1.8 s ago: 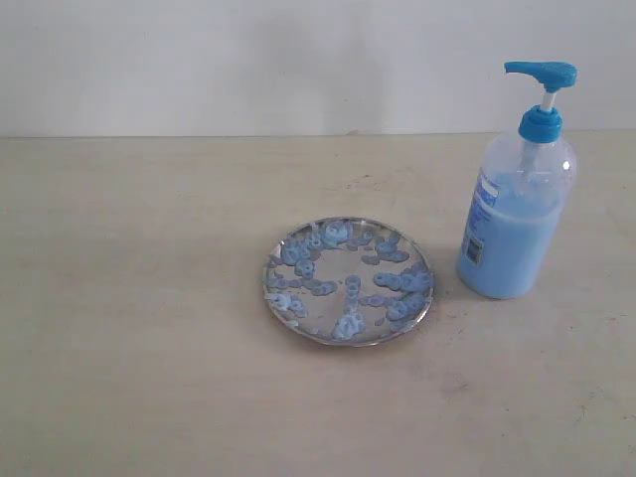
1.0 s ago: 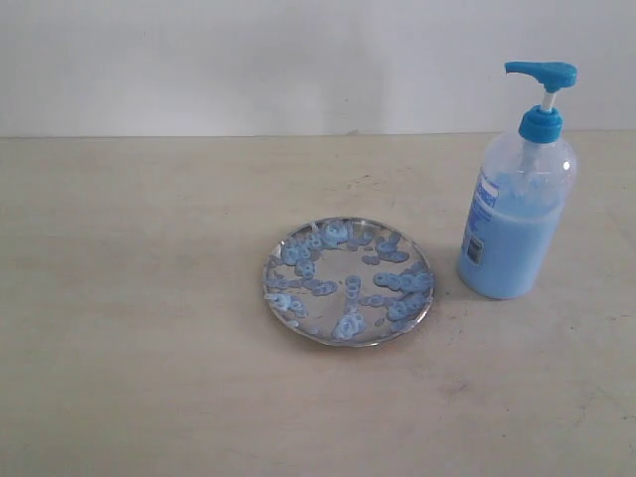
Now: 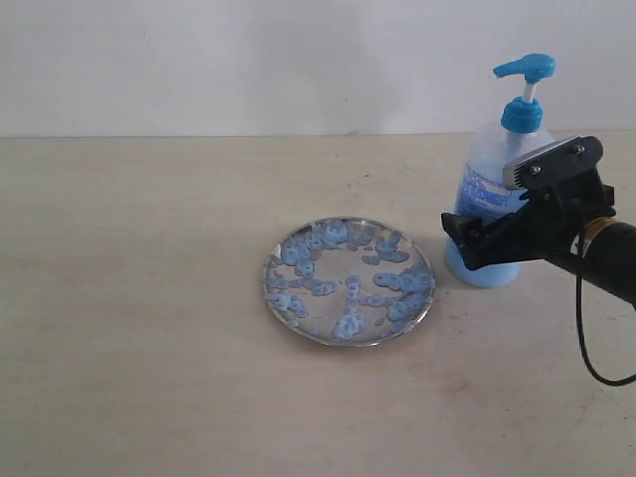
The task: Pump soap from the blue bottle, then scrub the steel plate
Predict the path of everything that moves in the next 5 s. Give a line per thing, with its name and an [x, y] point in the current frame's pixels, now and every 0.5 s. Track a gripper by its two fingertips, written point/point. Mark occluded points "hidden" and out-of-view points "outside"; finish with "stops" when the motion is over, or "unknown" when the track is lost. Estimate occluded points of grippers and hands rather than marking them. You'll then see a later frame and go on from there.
blue soap pump bottle: [502, 191] [495, 181] [491, 180] [487, 179] [485, 179] [483, 180] [457, 182] stops
robot's left gripper: outside outside outside outside outside [56, 89]/[60, 89] [348, 12]/[353, 14] [471, 5]/[475, 8] [486, 34]/[489, 36] [481, 47]/[485, 50] [481, 168]/[483, 171]
robot's right gripper: [444, 217]/[521, 181] [446, 217]/[503, 192] [444, 219]/[499, 188] [443, 219]/[497, 184] [443, 219]/[497, 184] [435, 222]/[487, 189] [417, 229]/[466, 188] stops

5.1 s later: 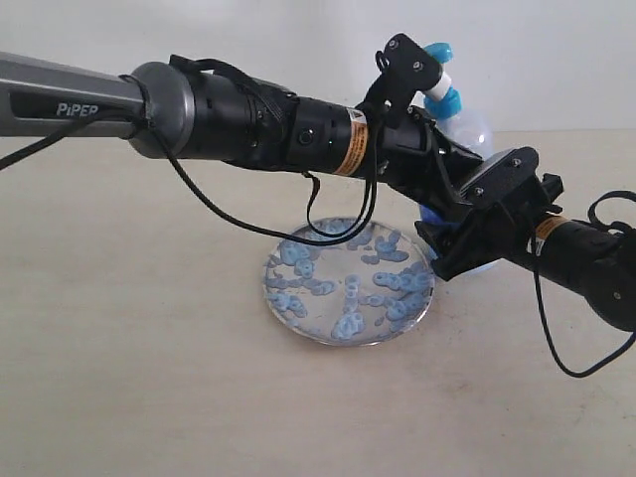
blue soap pump bottle: [460, 180] [458, 182] [459, 182] [462, 182] [464, 183] [468, 182] [472, 182] stops
robot's left gripper: [485, 168]/[487, 171] [525, 55]/[528, 58] [474, 39]/[477, 42] [477, 50]/[480, 53] [475, 83]/[478, 85] [449, 172]/[451, 174] [398, 165]/[400, 168] [204, 104]/[208, 108] outside outside outside
robot's right gripper: [419, 225]/[469, 186] [419, 227]/[469, 188] [419, 227]/[469, 188] [420, 227]/[470, 189] [420, 227]/[471, 189] [426, 226]/[478, 190] [418, 223]/[470, 186] [421, 186]/[497, 152] [629, 72]/outside outside outside

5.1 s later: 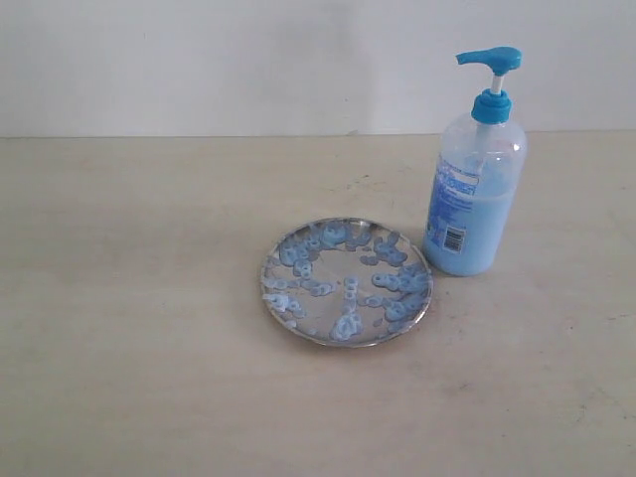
robot's left gripper: outside outside [33, 252]/[37, 253] [266, 212]/[270, 213] [298, 260]/[301, 262] [336, 216]/[338, 218] [344, 219]/[346, 222] [358, 205]/[360, 207] [310, 216]/[312, 218] [234, 112]/[238, 114] outside

